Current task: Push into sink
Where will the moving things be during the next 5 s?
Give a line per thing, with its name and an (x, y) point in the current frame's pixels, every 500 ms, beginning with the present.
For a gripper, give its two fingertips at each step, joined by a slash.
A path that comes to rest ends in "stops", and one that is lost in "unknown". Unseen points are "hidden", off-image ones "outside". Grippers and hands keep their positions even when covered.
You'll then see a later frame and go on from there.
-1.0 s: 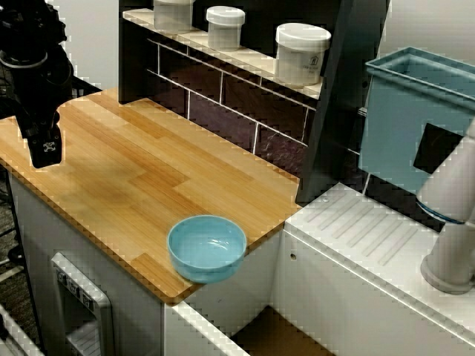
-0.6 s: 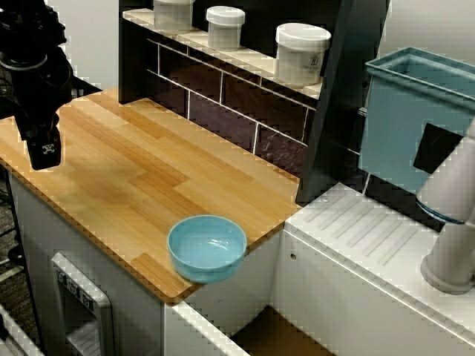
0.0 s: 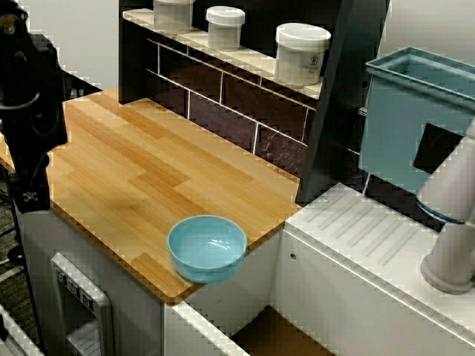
light blue bowl: (207, 248) (207, 248) (207, 248) (207, 248) (207, 248) (208, 249) (215, 249) (221, 249) (261, 284) (332, 354) (330, 355)
black robot gripper: (34, 211)/(32, 204) (49, 227)/(47, 220) (74, 242)/(71, 234) (97, 254)/(95, 246) (112, 252)/(111, 244) (123, 249)/(122, 241) (141, 254)/(141, 246) (158, 259)/(159, 251) (181, 267)/(183, 259) (209, 275)/(211, 266) (231, 263)/(229, 256)

